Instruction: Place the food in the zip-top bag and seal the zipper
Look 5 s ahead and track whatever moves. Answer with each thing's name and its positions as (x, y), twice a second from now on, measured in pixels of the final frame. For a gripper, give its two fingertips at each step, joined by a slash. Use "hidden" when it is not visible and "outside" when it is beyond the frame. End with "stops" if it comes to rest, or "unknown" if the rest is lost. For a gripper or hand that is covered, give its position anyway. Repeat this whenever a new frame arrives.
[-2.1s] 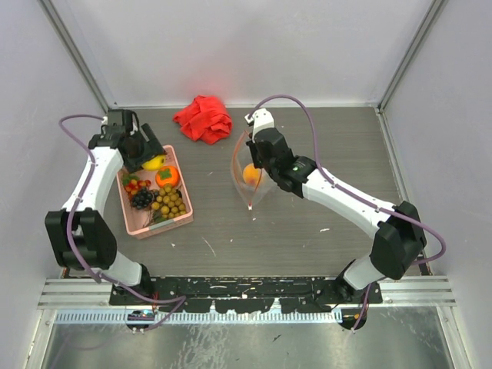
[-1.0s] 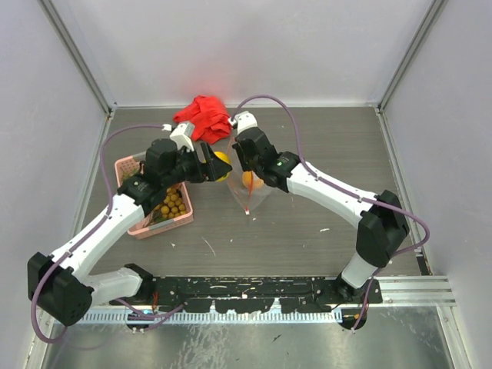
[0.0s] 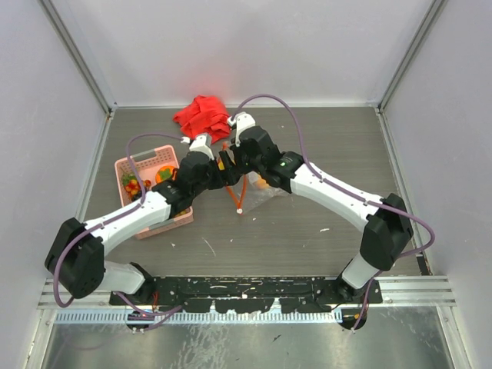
yellow lemon: (228, 168) (230, 170) (232, 172) (236, 176) (237, 180) (237, 184) (236, 185) (233, 183) (239, 187) (245, 191) (249, 194)
pale orange peach: (264, 179) (260, 178) (256, 178) (254, 178) (253, 179) (251, 181) (243, 184) (226, 188) (226, 193) (235, 196) (242, 197)
clear zip-top bag with orange zipper: (254, 180) (251, 178) (249, 177) (248, 176) (247, 177) (245, 179) (242, 179) (235, 178) (237, 181) (243, 182) (248, 183)
robot's left gripper: (220, 175)/(240, 171) (219, 176)/(239, 171) (223, 180)/(244, 176) (220, 180)/(246, 176) (216, 178)/(243, 175) (206, 186)/(222, 183) (217, 187)/(223, 186) (222, 179)/(223, 179) (226, 174)/(227, 174) (232, 188)/(233, 188) (239, 188)/(240, 188)
robot's right gripper: (237, 159)/(237, 159) (233, 160)/(233, 160) (234, 157)/(234, 157) (236, 157)/(236, 157) (234, 158)/(234, 158) (234, 158)/(234, 158) (234, 158)/(234, 158) (242, 156)/(242, 156) (258, 158)/(258, 158) (259, 160)/(259, 160) (261, 153)/(261, 153)

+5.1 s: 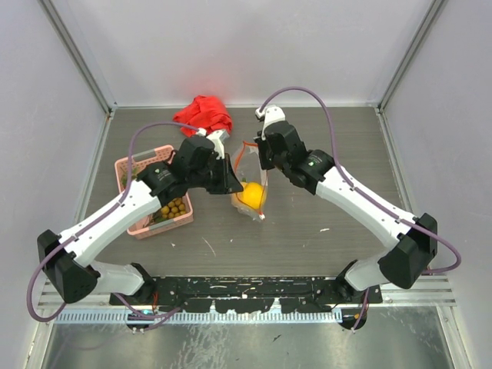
yellow lemon: (251, 195) (252, 197) (253, 195) (256, 194) (261, 193) stops
orange persimmon: hidden hidden hidden hidden (168, 177) (168, 177) (168, 177) (166, 177) (164, 176) (163, 169) (180, 166)
pale orange peach: (244, 198) (247, 194) (252, 186) (256, 181) (260, 179) stops
clear zip-top bag with orange zipper: (249, 183) (250, 184) (252, 180) (254, 178) (259, 178) stops
robot's left gripper: (241, 188)/(242, 188) (237, 189)/(238, 189) (228, 186)/(228, 186) (224, 184)/(235, 184) (197, 174)/(220, 170) (158, 165)/(185, 155) (150, 175)/(175, 164) (153, 183)/(176, 172) (155, 185)/(177, 175) (153, 177)/(174, 167) (169, 166)/(191, 158)

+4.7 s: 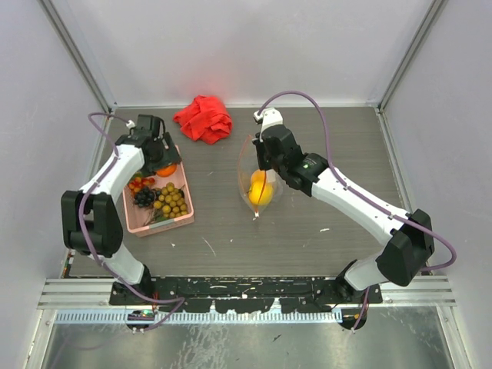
yellow lemon: (261, 193) (261, 193) (261, 193) (261, 193) (261, 192) (257, 191) (253, 191) (252, 191) stops
orange persimmon: (165, 166) (193, 165) (221, 164) (247, 164) (245, 167) (242, 165) (240, 166) (240, 170) stops
robot's left gripper: (157, 173)/(178, 163) (180, 163)/(203, 158) (216, 166)/(237, 174) (238, 168)/(257, 175) (235, 173)/(256, 173) (231, 174)/(254, 173) (218, 170)/(242, 168) (227, 171)/(249, 179) (230, 167)/(251, 179) (227, 162)/(249, 174) (226, 163)/(250, 176)
robot's right gripper: (261, 153)/(261, 153) (260, 154)/(260, 154) (259, 154)/(259, 154) (260, 154)/(260, 154) (258, 154)/(258, 154) (252, 156)/(252, 156) (246, 160)/(246, 159) (243, 162)/(243, 162) (242, 161)/(242, 161) (244, 159)/(245, 159) (240, 159)/(241, 159)

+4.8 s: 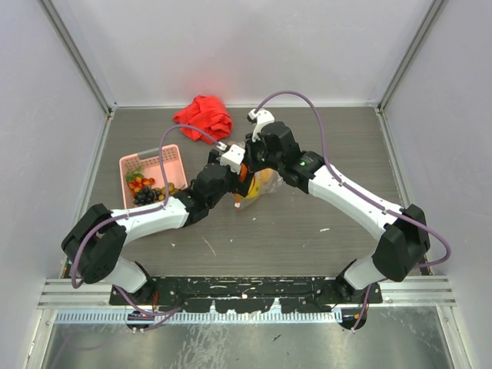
yellow lemon: (250, 188) (249, 190) (249, 192) (249, 192) (250, 192) (251, 196) (248, 202) (244, 195) (247, 190) (247, 188) (247, 183)
orange persimmon: (241, 173) (241, 175) (241, 176) (241, 177) (242, 176) (243, 178) (243, 183) (244, 172) (252, 168) (254, 166) (251, 165)
pale orange peach: (264, 175) (263, 175) (261, 176) (261, 176) (261, 177) (254, 188) (239, 205) (238, 198) (243, 192) (244, 189) (239, 183)
clear zip-top bag with orange zipper: (254, 174) (253, 175) (251, 176) (251, 176) (251, 176) (250, 181) (247, 188) (245, 181) (248, 176) (249, 174) (248, 168)
robot's left gripper: (226, 163)/(250, 175) (220, 167)/(246, 177) (211, 182)/(236, 184) (222, 197)/(236, 193) (237, 197)/(240, 195) (244, 195)/(245, 195) (248, 183)/(249, 183) (243, 195)/(244, 194) (239, 181)/(240, 181) (240, 186)/(241, 186) (244, 171)/(245, 171)
robot's right gripper: (241, 160)/(241, 160) (241, 156)/(241, 156) (242, 156)/(242, 156) (242, 156)/(242, 156) (242, 157)/(242, 157) (248, 156)/(249, 156) (262, 156)/(263, 156) (266, 155)/(266, 155) (270, 153)/(271, 153) (263, 154)/(273, 152) (269, 158)/(269, 158)

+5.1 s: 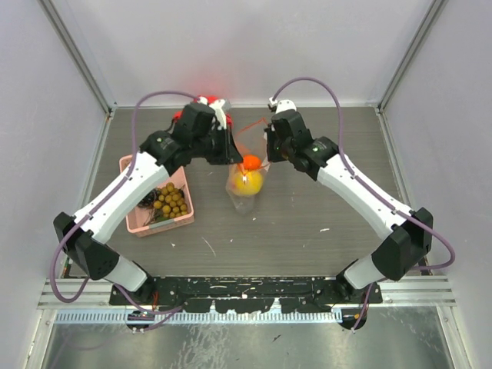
yellow lemon: (247, 181) (244, 176) (248, 183) (250, 182) (251, 181) (244, 187) (238, 191) (247, 184) (258, 177) (254, 184) (259, 186)
orange persimmon: (250, 165) (244, 156) (246, 160) (248, 160) (249, 158) (241, 164) (235, 169) (246, 162) (257, 155) (257, 160) (256, 160)
pale orange peach: (238, 182) (235, 177) (242, 183) (245, 182) (248, 180) (240, 185) (232, 190) (247, 183) (263, 176) stops
clear zip-top bag with orange zipper: (248, 167) (245, 161) (248, 165) (249, 165) (249, 165) (244, 170) (240, 174) (247, 169) (255, 165) (256, 167) (260, 169)
robot's left gripper: (241, 160)/(242, 160) (241, 176)/(242, 176) (234, 172)/(244, 172) (223, 161)/(246, 159) (228, 166)/(230, 166) (227, 165)/(228, 165) (231, 168)/(232, 168) (221, 164)/(222, 164) (225, 163)/(227, 163) (231, 169)/(233, 169) (226, 167)/(233, 167)
robot's right gripper: (270, 151)/(270, 151) (266, 151)/(266, 151) (266, 151)/(266, 151) (260, 150)/(260, 150) (267, 146)/(267, 146) (265, 148)/(272, 147) (253, 165)/(270, 163) (269, 167)/(270, 167) (277, 146)/(277, 146) (276, 152)/(276, 152) (274, 152)/(274, 152)

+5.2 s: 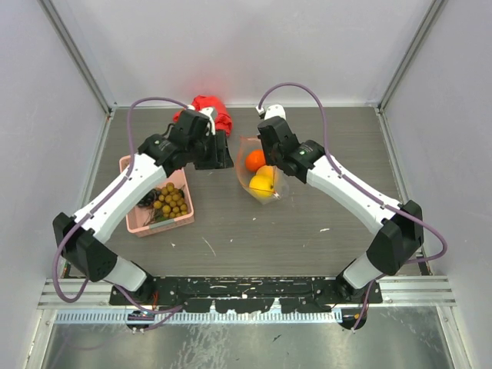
dark grape bunch: (145, 197) (145, 197) (145, 197) (145, 197) (145, 196) (146, 189) (145, 177) (179, 173) (218, 168) (235, 160) (244, 153)
robot's left gripper: (217, 165)/(232, 163) (173, 169)/(197, 163) (141, 179)/(164, 174) (144, 181)/(154, 179) (148, 188)/(150, 188) (141, 178)/(142, 178) (138, 163)/(139, 162) (173, 155)/(174, 155) (216, 148)/(217, 147) (240, 139)/(241, 139) (245, 130)/(246, 130)
robot's right gripper: (273, 152)/(273, 152) (271, 153)/(271, 152) (271, 154)/(271, 154) (270, 154)/(270, 154) (270, 155)/(270, 155) (269, 155)/(269, 155) (269, 156)/(269, 156) (267, 156)/(268, 156) stops

